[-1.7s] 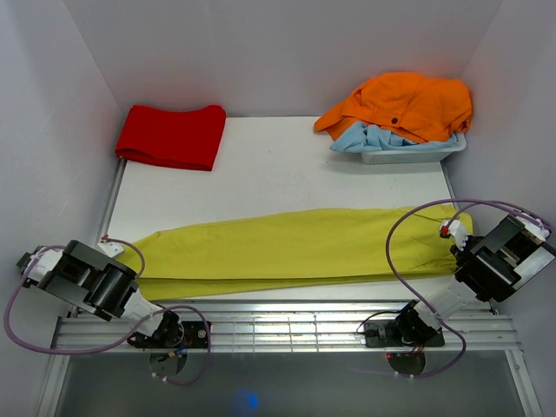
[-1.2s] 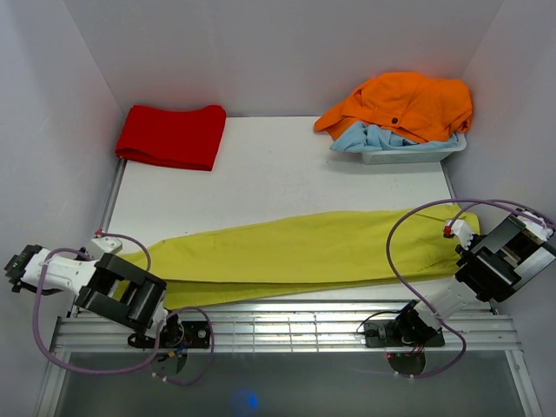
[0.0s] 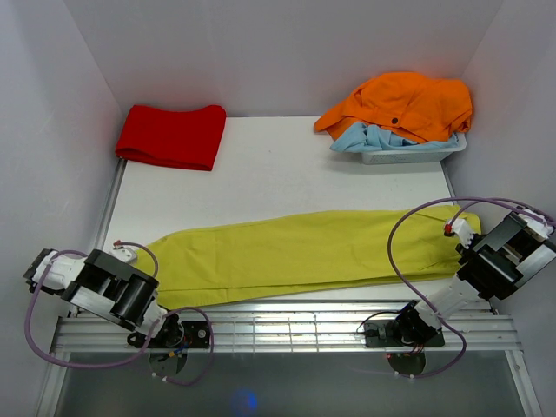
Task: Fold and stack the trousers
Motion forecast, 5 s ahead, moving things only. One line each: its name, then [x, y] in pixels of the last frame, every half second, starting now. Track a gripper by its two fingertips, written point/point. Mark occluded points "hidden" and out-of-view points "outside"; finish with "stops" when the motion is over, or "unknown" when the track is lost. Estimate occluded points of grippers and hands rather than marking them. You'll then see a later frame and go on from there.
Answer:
yellow trousers: [306, 255] [304, 255] [304, 255] [305, 246] [307, 223] [307, 217] stops
robot's left gripper: [114, 291]/[123, 301] [70, 259]/[90, 271] [118, 255]/[136, 260] [129, 242]/[129, 242] [131, 193]/[146, 195] [92, 184]/[116, 182] [122, 208]/[141, 197] [133, 221]/[143, 205] [134, 231]/[141, 213] [136, 227]/[140, 212] [136, 227]/[140, 212]
robot's right gripper: [467, 270]/[467, 270] [470, 271]/[470, 271] [470, 271]/[470, 271] [469, 271]/[469, 271] [460, 263]/[464, 254] [413, 208]/[417, 193] [320, 224]/[322, 215] [292, 225]/[295, 210] [288, 227]/[291, 213] [294, 239]/[294, 228] [294, 244]/[294, 235]

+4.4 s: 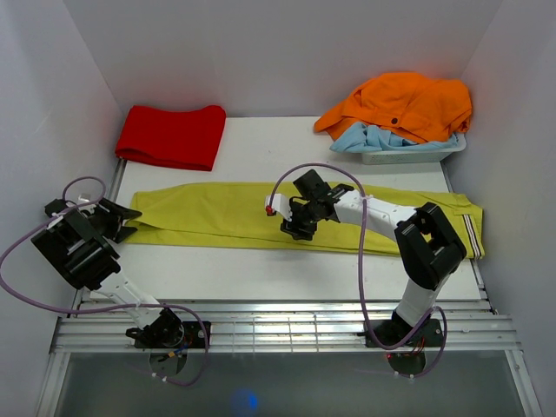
robot's left gripper: [136, 228]/[140, 212] [136, 226]/[140, 212] [136, 225]/[140, 213] [129, 201]/[129, 201] [131, 211]/[132, 211] [119, 228]/[132, 223] [122, 195]/[131, 192] [130, 201]/[139, 199] [135, 203]/[138, 202] [128, 188]/[128, 188] [119, 200]/[132, 204]
robot's right gripper: [294, 238]/[295, 226] [292, 244]/[292, 233] [294, 236]/[294, 236] [293, 231]/[293, 231] [295, 241]/[295, 241] stops

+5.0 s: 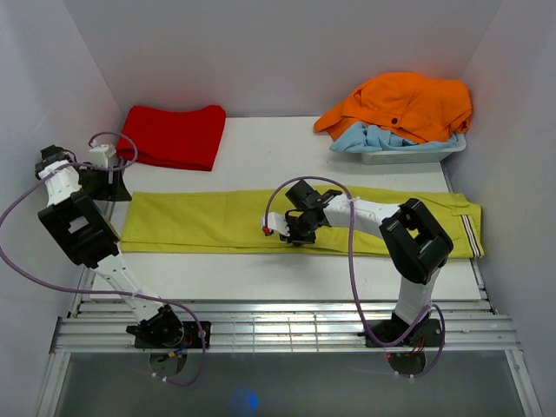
robot's left gripper: [116, 196]/[132, 197] [133, 221]/[136, 228] [127, 227]/[129, 239] [129, 229]/[129, 242] [129, 229]/[129, 238] [129, 228]/[129, 238] [126, 227]/[126, 228] [119, 217]/[119, 218] [132, 250]/[132, 251] [128, 243]/[128, 244] [117, 226]/[117, 227]

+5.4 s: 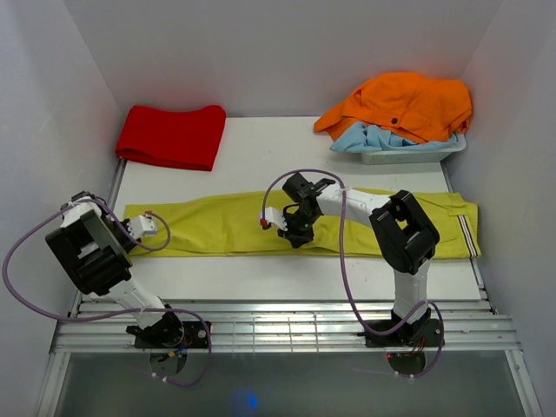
robot's left gripper: [124, 252]/[126, 258] [88, 199]/[104, 214] [134, 224]/[143, 227] [130, 222]/[137, 223] [125, 224]/[133, 226] [126, 220]/[126, 220] [115, 217]/[133, 221] [135, 229]/[148, 232] [128, 209]/[142, 210] [110, 222]/[130, 217] [117, 228]/[135, 222]
robot's right gripper: [295, 247]/[295, 247] [296, 251]/[296, 251] [297, 254]/[297, 254] [297, 255]/[297, 255] [297, 256]/[297, 256] [297, 256]/[297, 256] [293, 259]/[291, 244] [343, 226]/[345, 222] [361, 255]/[363, 252] [357, 247]/[360, 242] [354, 239]/[360, 230]

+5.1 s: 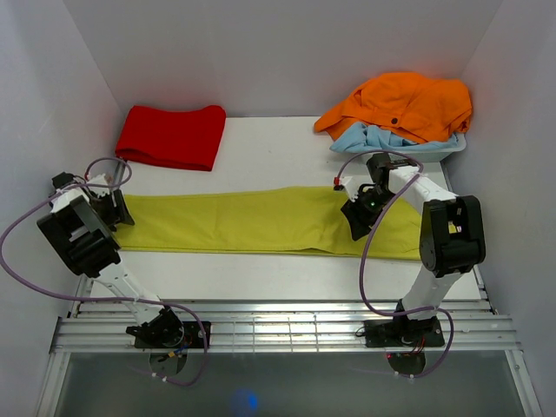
yellow trousers: [300, 222] [299, 222] [298, 222] [277, 218] [260, 213] [284, 215] [292, 215] [297, 216] [299, 217] stops
robot's left gripper: [117, 228]/[135, 222] [116, 228]/[134, 223] [131, 220]/[131, 220] [103, 187]/[103, 187] [103, 176]/[103, 176] [198, 179]/[198, 179] [242, 180]/[242, 180] [266, 197]/[266, 197] [264, 213]/[281, 212] [224, 192]/[241, 192] [154, 209]/[172, 200]
robot's right gripper: [354, 239]/[360, 230] [354, 240]/[361, 230] [356, 233]/[364, 222] [360, 229]/[369, 218] [364, 226]/[373, 215] [375, 218]/[386, 209] [406, 227]/[419, 221] [400, 235]/[413, 231] [400, 233]/[414, 229] [394, 218]/[403, 215] [298, 207]/[307, 204]

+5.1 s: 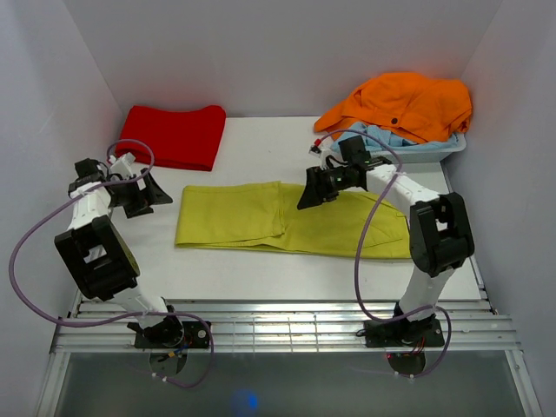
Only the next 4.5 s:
yellow trousers: [301, 220] [301, 220] [301, 220] [301, 220] [301, 221] [301, 223] [301, 220] [303, 220] [301, 219] [287, 214]
robot's left gripper: [154, 209]/[172, 200] [158, 223]/[174, 212] [159, 223]/[175, 212] [161, 225]/[176, 213] [163, 226]/[177, 213] [167, 226]/[180, 213] [172, 226]/[182, 213] [187, 226]/[192, 216] [189, 224]/[189, 224] [168, 211]/[168, 211]
robot's right gripper: [298, 207]/[307, 204] [273, 216]/[284, 217] [272, 219]/[284, 220] [272, 221]/[283, 222] [271, 228]/[271, 228] [271, 239]/[271, 239] [273, 230]/[273, 230] [279, 240]/[279, 240] [272, 235]/[281, 233] [281, 216]/[283, 216]

